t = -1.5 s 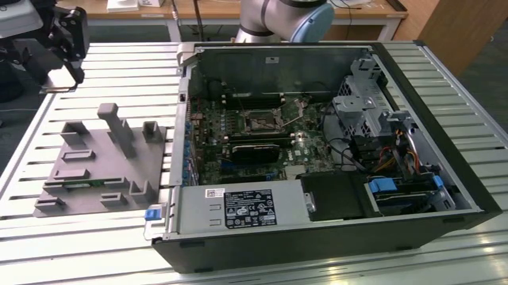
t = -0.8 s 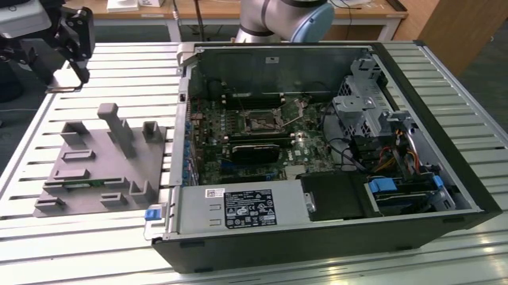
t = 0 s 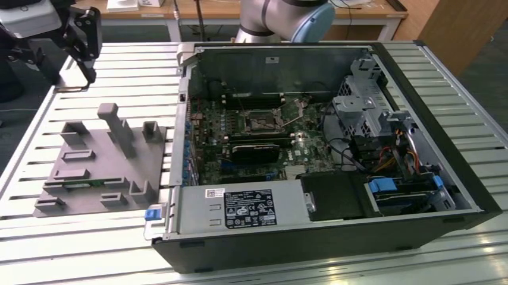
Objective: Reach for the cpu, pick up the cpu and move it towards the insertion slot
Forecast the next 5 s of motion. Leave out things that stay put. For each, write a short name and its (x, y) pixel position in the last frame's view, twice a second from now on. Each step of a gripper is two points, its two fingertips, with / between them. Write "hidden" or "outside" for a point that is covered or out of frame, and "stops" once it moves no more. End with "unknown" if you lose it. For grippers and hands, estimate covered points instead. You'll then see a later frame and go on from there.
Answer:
square silver CPU chip: (73, 80) (76, 80) (79, 80) (82, 80) (85, 80) (89, 79) (93, 79) (96, 79) (99, 79) (101, 79) (103, 79)
black two-finger gripper: (59, 84)/(92, 81) (62, 84)/(95, 81) (65, 83)/(98, 81) (68, 83)/(101, 81) (71, 83)/(104, 81) (74, 83)/(108, 81) (78, 82)/(111, 81) (81, 82)/(114, 81) (83, 82)/(117, 81) (86, 82)/(119, 81) (88, 82)/(121, 81)

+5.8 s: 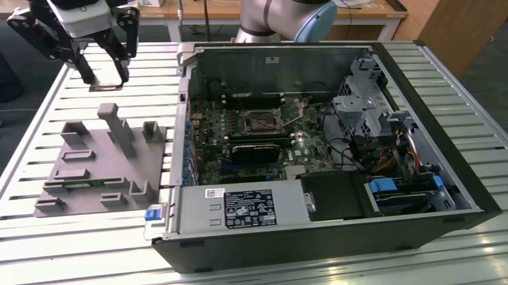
square silver CPU chip: (107, 79) (109, 79) (112, 78) (113, 78) (116, 78) (118, 78) (120, 78) (122, 78) (125, 78) (127, 78) (130, 78)
black two-finger gripper: (92, 82)/(125, 81) (94, 82)/(128, 81) (96, 82)/(130, 81) (98, 82)/(132, 81) (101, 82)/(134, 81) (103, 82)/(136, 81) (105, 82)/(138, 81) (107, 82)/(141, 81) (110, 82)/(143, 81) (112, 82)/(146, 80) (115, 82)/(148, 80)

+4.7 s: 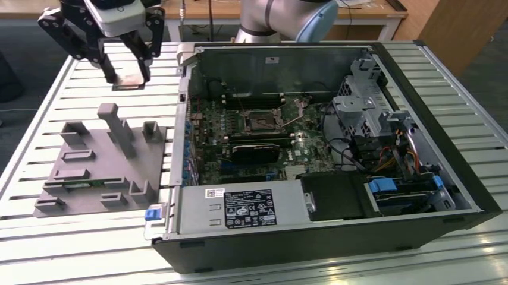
square silver CPU chip: (129, 78) (131, 78) (134, 78) (137, 78) (140, 78) (145, 77) (151, 77) (157, 77) (161, 76) (164, 75) (167, 75)
black two-finger gripper: (113, 82)/(147, 80) (116, 82)/(149, 80) (119, 81)/(152, 80) (122, 81)/(155, 80) (125, 81)/(157, 80) (130, 80)/(163, 79) (135, 80)/(168, 79) (141, 79)/(173, 78) (145, 79)/(178, 78) (149, 79)/(182, 78) (152, 79)/(185, 77)

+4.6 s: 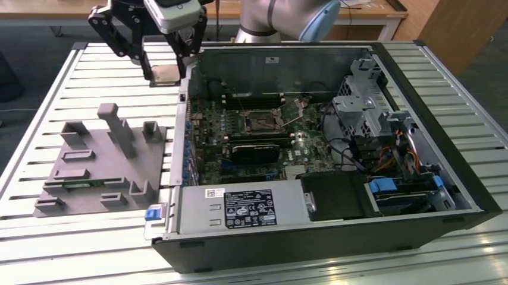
square silver CPU chip: (165, 75) (168, 75) (171, 75) (175, 75) (179, 75) (183, 74) (187, 73) (192, 72) (198, 71) (204, 70) (211, 69)
black two-finger gripper: (149, 79)/(183, 78) (152, 79)/(185, 77) (155, 78)/(188, 77) (159, 78)/(192, 76) (163, 78)/(195, 76) (167, 77)/(199, 76) (171, 76)/(203, 74) (176, 75)/(208, 73) (182, 74)/(214, 73) (188, 74)/(220, 72) (194, 73)/(227, 71)

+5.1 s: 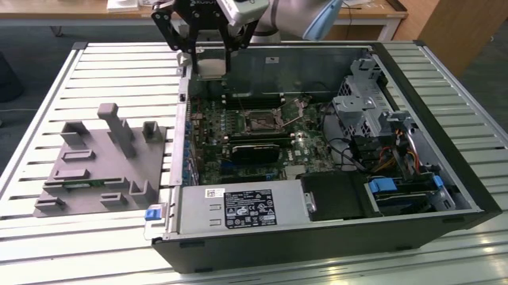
square silver CPU chip: (212, 69) (215, 69) (220, 69) (226, 68) (233, 65) (239, 62) (245, 59) (252, 56) (258, 54) (263, 52) (268, 51)
black two-finger gripper: (195, 73)/(228, 71) (198, 73)/(231, 71) (203, 72)/(236, 71) (210, 71)/(242, 70) (216, 68)/(248, 67) (223, 66)/(255, 64) (230, 63)/(261, 61) (237, 60)/(267, 58) (242, 57)/(273, 56) (248, 56)/(278, 55) (254, 54)/(283, 53)

